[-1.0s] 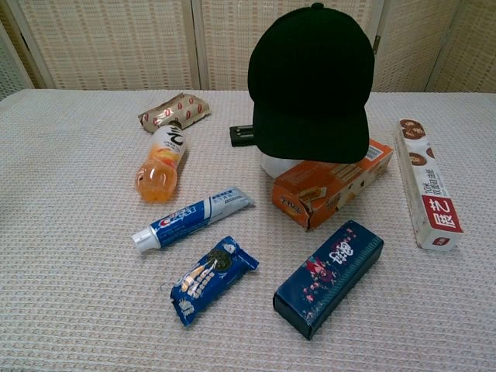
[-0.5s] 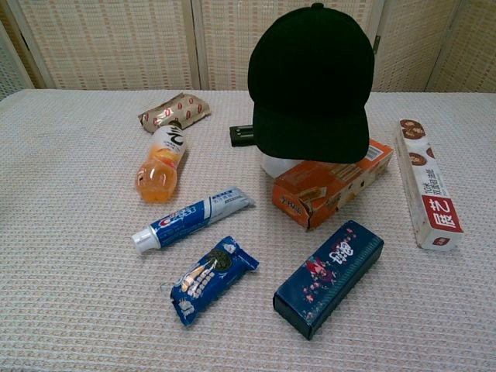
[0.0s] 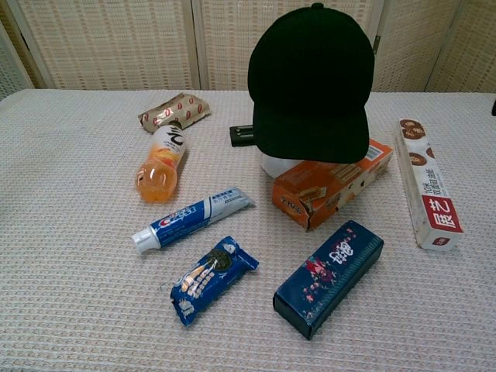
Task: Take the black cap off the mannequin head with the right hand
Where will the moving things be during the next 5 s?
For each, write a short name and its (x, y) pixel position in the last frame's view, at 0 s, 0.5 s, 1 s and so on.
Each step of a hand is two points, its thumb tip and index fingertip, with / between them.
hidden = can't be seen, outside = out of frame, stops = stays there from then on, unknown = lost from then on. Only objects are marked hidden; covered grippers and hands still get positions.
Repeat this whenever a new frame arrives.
black baseball cap: (311, 85) (311, 85) (311, 85) (308, 79) (311, 50) (322, 19) (354, 13) (422, 29) (435, 88) (421, 121) (414, 131)
right robot hand: (494, 164)/(494, 114) (394, 172)/(382, 122) (352, 172)/(342, 126) (341, 140)/(332, 124) (360, 76)/(357, 59) outside outside outside outside (455, 130)/(444, 107) (455, 162)/(440, 118)

